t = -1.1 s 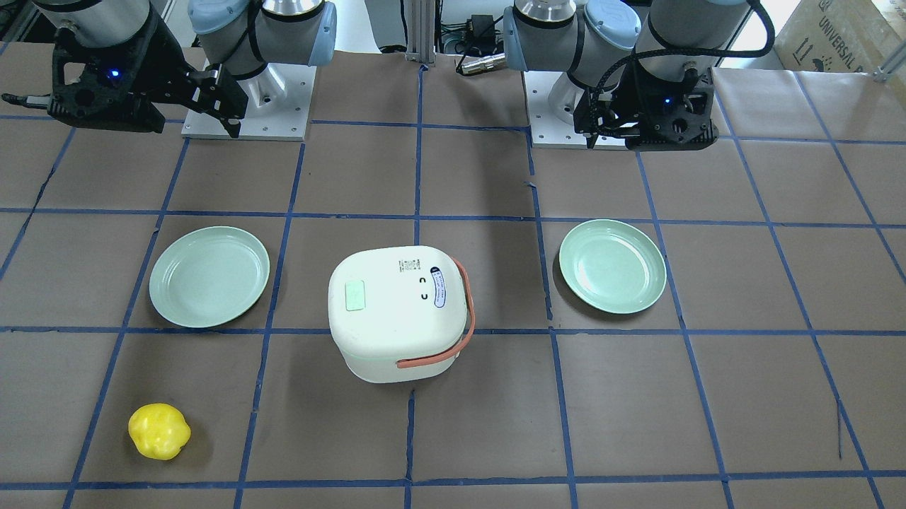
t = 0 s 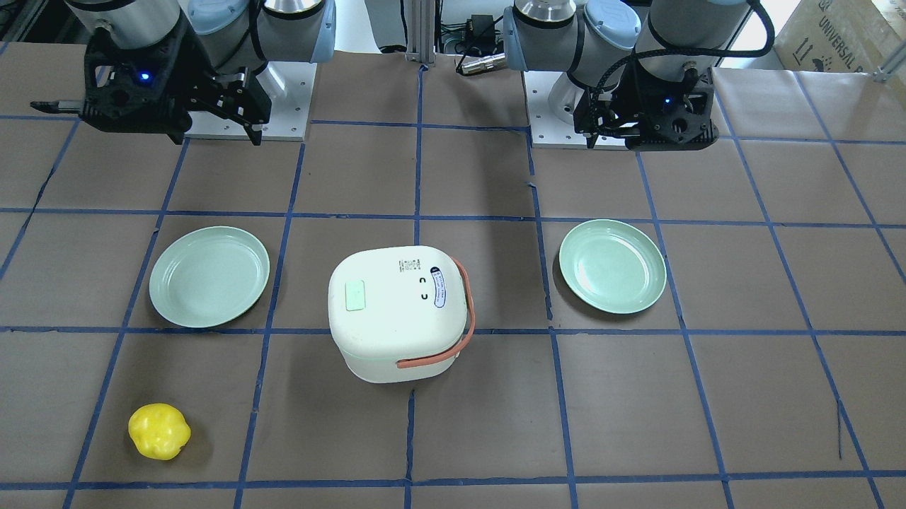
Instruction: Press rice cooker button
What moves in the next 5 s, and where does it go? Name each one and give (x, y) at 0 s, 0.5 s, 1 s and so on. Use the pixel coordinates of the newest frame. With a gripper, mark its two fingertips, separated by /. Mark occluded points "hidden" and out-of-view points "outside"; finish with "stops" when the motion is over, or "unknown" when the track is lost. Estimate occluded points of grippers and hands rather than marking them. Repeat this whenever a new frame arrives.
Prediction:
robot's right gripper: (256, 142)/(185, 139) (330, 208)/(269, 210) (349, 257)/(324, 258) (344, 290)/(335, 291) (346, 300)/(337, 300) (350, 302)/(341, 303) stops

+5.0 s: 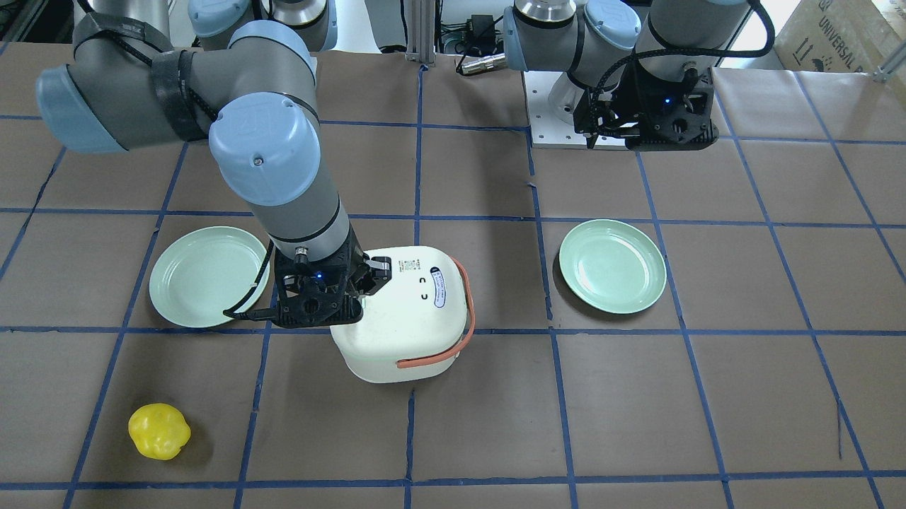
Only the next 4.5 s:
robot's right gripper: (355, 302)/(346, 303) (356, 303)/(347, 304) (356, 304)/(347, 305) (349, 284)/(336, 285) (334, 224)/(281, 228) (311, 190)/(234, 194) (313, 181)/(237, 183) (317, 180)/(243, 185) (266, 158)/(193, 162) (234, 163)/(159, 165)

